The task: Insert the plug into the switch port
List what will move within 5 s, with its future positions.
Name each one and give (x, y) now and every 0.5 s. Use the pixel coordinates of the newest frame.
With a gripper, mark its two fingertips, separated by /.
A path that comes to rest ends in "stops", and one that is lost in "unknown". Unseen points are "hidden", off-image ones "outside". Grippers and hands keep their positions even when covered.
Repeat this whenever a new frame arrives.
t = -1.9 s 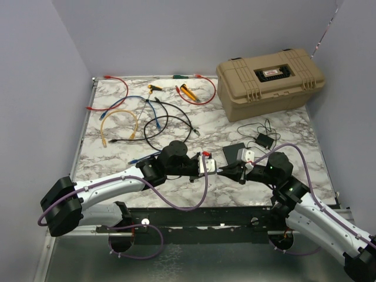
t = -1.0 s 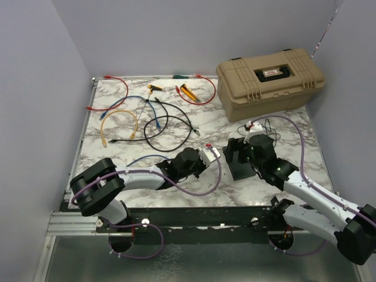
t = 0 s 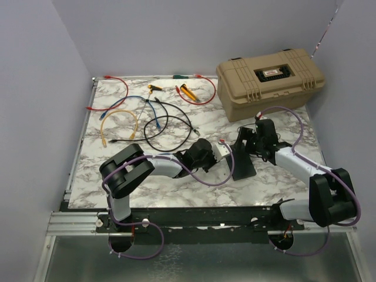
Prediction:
blue ethernet cable: (176, 163) (176, 164) (175, 166) (175, 168) (175, 169) (175, 169) (176, 170) (177, 170) (177, 172) (178, 174) (177, 177)
black network switch: (240, 163) (240, 162) (238, 161) (235, 160) stops
left gripper: (220, 159)/(222, 162) (221, 162)/(222, 165) (222, 167)/(223, 170) (223, 173)/(223, 176) (224, 176)/(223, 179) (225, 177)/(224, 180) (226, 177)/(226, 180) (228, 176)/(228, 179) (229, 177)/(230, 180) stops
right gripper: (236, 147)/(250, 155) (240, 153)/(252, 161) (239, 155)/(252, 164) (239, 156)/(251, 166) (240, 160)/(249, 170) (240, 160)/(249, 170) (240, 161)/(249, 171) (240, 161)/(249, 171) (240, 162)/(249, 172) stops

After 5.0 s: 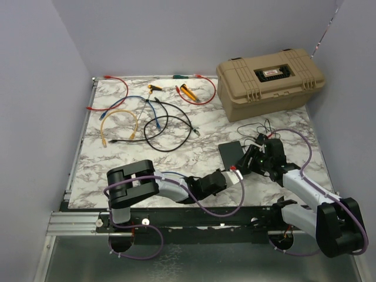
left gripper: (230, 178)/(231, 181) (224, 177)/(225, 180) (223, 177)/(224, 180) (225, 176)/(226, 179) (228, 175)/(230, 178) (228, 171)/(233, 179) (214, 155)/(231, 183) (192, 135)/(217, 151) (165, 111)/(194, 113) (150, 100)/(180, 105) (150, 99)/(173, 109)
right gripper: (238, 163)/(247, 172) (236, 163)/(246, 170) (234, 162)/(245, 169) (235, 162)/(246, 168) (238, 162)/(249, 168) (243, 162)/(254, 169) (243, 159)/(255, 167) (246, 153)/(260, 161) (244, 149)/(258, 160) (241, 152)/(256, 162) (238, 154)/(254, 164)

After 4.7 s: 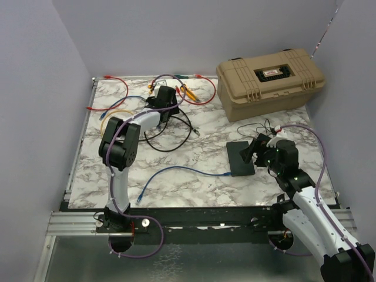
black ethernet cable: (149, 127) (149, 127) (146, 121) (144, 115) (150, 121) (157, 128) (161, 136) (162, 142) stops
left gripper: (148, 99)/(177, 109) (152, 100)/(170, 108) (156, 99)/(166, 103) (158, 98)/(162, 99) (167, 111)/(170, 112) (177, 121)/(180, 123) (184, 132)/(186, 134) (186, 139)/(189, 140) stops
right gripper: (240, 154)/(256, 163) (237, 155)/(253, 164) (234, 152)/(251, 162) (232, 150)/(248, 160) (225, 148)/(241, 156) (221, 137)/(235, 143) (218, 130)/(231, 137) (212, 129)/(224, 135) (206, 133)/(215, 137) (204, 132)/(210, 136) (202, 134)/(204, 136)

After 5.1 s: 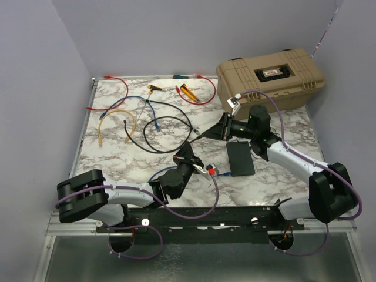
black ethernet cable: (161, 143) (162, 145) (169, 144) (172, 157) (173, 173) (174, 189) (174, 189) (174, 188) (169, 183) (170, 184) (170, 189)
left gripper: (186, 141)/(189, 142) (185, 141)/(188, 142) (181, 128)/(196, 145) (186, 130)/(200, 149) (194, 136)/(203, 152) (201, 141)/(206, 156) (207, 145)/(207, 155) (209, 149)/(209, 152) (203, 144)/(203, 147) (202, 142)/(203, 145) (211, 150)/(212, 153)
right gripper: (201, 135)/(203, 137) (201, 135)/(203, 136) (207, 130)/(209, 132) (209, 134)/(209, 137) (209, 140)/(209, 143) (209, 147)/(209, 150) (209, 146)/(209, 150) (210, 146)/(210, 151) (216, 135)/(211, 153) (223, 141)/(230, 153) (232, 144)/(239, 156)

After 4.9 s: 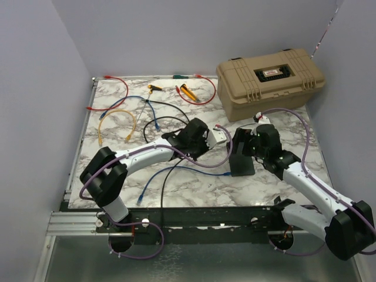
black ethernet cable: (169, 187) (173, 193) (176, 195) (178, 197) stops
left gripper: (209, 147)/(210, 150) (220, 159)/(222, 162) (222, 162)/(223, 165) (223, 165)/(224, 168) (224, 168)/(225, 171) (223, 169)/(224, 172) (222, 170)/(223, 173) (221, 171)/(222, 174) (221, 173)/(222, 176) (220, 171)/(221, 174) (220, 169)/(221, 172)
right gripper: (230, 143)/(237, 155) (240, 148)/(247, 160) (244, 149)/(251, 162) (247, 151)/(254, 163) stops

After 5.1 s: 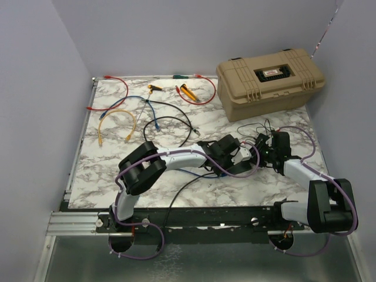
left gripper: (220, 169)/(222, 172) (222, 168)/(223, 171) (224, 160)/(227, 168) (220, 160)/(222, 169) (216, 164)/(217, 171) (214, 169)/(216, 173) (215, 170)/(216, 173) (217, 170)/(218, 173) (217, 162)/(220, 166) (215, 142)/(223, 150) (213, 123)/(226, 134)
right gripper: (248, 152)/(254, 165) (250, 152)/(255, 164) (250, 152)/(255, 164) (249, 153)/(255, 164) (249, 153)/(254, 164) (249, 153)/(254, 164) (249, 153)/(254, 164) (249, 153)/(255, 164) (249, 153)/(256, 164) (249, 152)/(259, 163) (250, 152)/(263, 162)

